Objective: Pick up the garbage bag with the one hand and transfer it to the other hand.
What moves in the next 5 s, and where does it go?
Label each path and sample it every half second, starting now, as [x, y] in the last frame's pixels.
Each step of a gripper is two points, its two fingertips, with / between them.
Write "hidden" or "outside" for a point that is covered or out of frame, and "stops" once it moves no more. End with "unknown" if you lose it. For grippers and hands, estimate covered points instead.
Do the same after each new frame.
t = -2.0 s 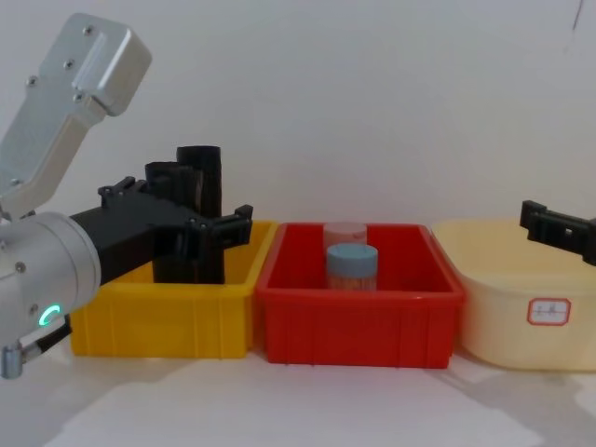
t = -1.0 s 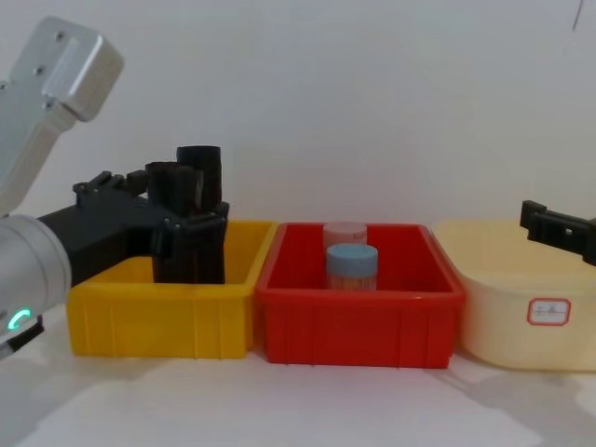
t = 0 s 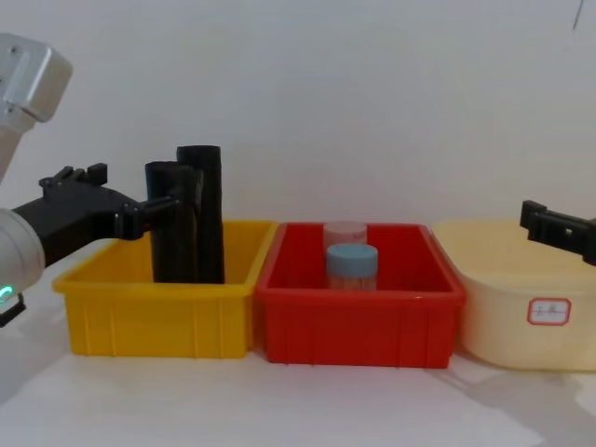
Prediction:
black garbage bag roll: [174, 248] [174, 248] [178, 247] [184, 235] [191, 186] [224, 114] [300, 96] [386, 103] [407, 116] stops
robot's left gripper: [106, 170]/[177, 194] [131, 178]/[197, 199] [168, 183]/[224, 199] [184, 178]/[218, 185] [182, 125]/[215, 133] [216, 40]/[251, 47] [297, 1]/[332, 8] [391, 18]/[427, 24] [411, 34]/[448, 38] [407, 34]/[444, 38] [406, 34]/[443, 37]
robot's right gripper: [523, 214]/outside [523, 214]/outside [523, 214]/outside [523, 214]/outside [523, 214]/outside [523, 214]/outside [523, 214]/outside [523, 214]/outside [523, 214]/outside [523, 214]/outside [480, 202]/[560, 183]

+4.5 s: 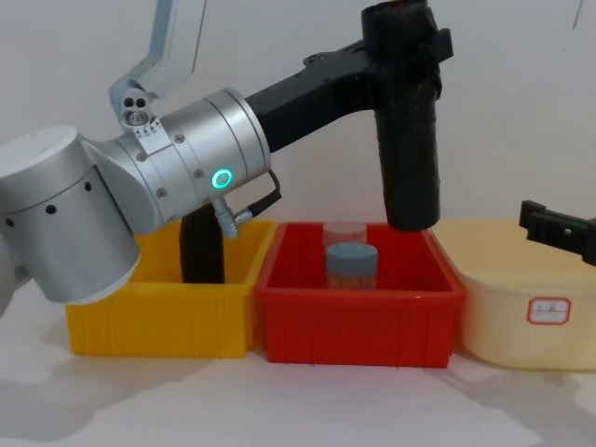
black garbage bag roll: [405, 115] [405, 115] [404, 115] [404, 115] [404, 115] [406, 115] [413, 119] [430, 116] [470, 114] [541, 121] hidden
robot's left gripper: [407, 34]/[444, 38] [406, 34]/[443, 37] [406, 33]/[443, 37] [406, 34]/[442, 37] [406, 34]/[443, 37] [406, 34]/[442, 37] [406, 33]/[443, 37] [394, 32]/[457, 38] stops
robot's right gripper: [523, 214]/outside [480, 202]/[560, 183] [421, 194]/[496, 171] [389, 173]/[460, 152] [361, 148]/[429, 130] [354, 155]/[408, 142] [374, 159]/[411, 151] [395, 157]/[433, 149] [433, 151]/[471, 143] [505, 152]/[542, 145] outside

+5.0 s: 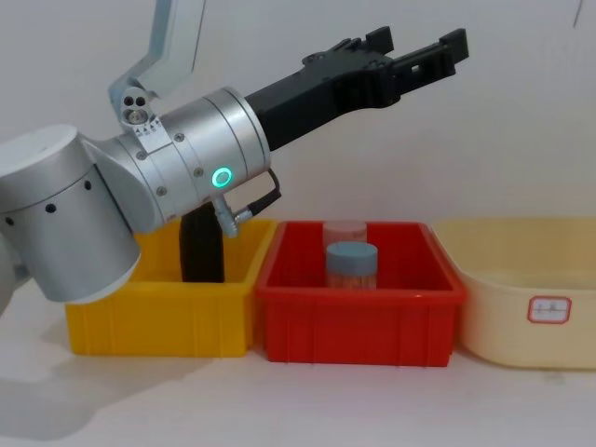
black garbage bag roll: hidden [579, 287] [564, 288] stops
blue-lidded toothpick jar: [351, 291] [351, 291] [351, 291] [351, 291] [351, 291] [351, 291] [351, 291] [351, 291] [352, 291] [353, 290] [357, 278]
robot's left gripper: [389, 33]/[461, 39] [386, 33]/[459, 39] [327, 23]/[398, 30] [220, 25]/[291, 35] [148, 36]/[221, 49] [127, 38]/[200, 52] [120, 39]/[194, 53] stops
robot's right gripper: outside outside [589, 132]/outside [485, 124]/[547, 105] [382, 188]/[436, 169] [332, 238]/[383, 216] [317, 247]/[367, 222] [319, 251]/[368, 225] [329, 264]/[375, 237] [331, 272]/[377, 245] [335, 274]/[370, 253]

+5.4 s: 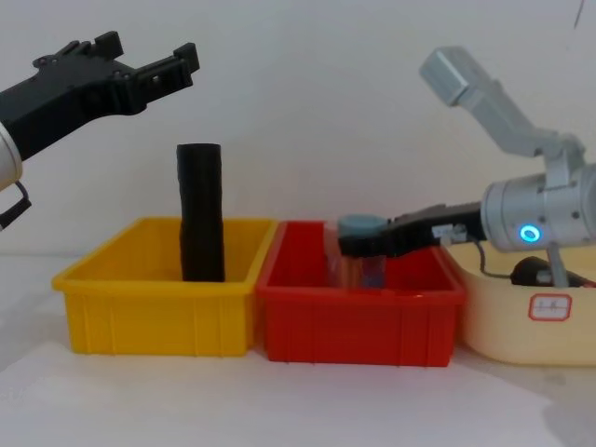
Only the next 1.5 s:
blue-lidded toothpick jar: [361, 264] [416, 275] [471, 287] [526, 298]
robot's right gripper: [340, 249]/[372, 233] [392, 168]/[427, 155] [478, 186]/[515, 174] [517, 226]/[573, 206]

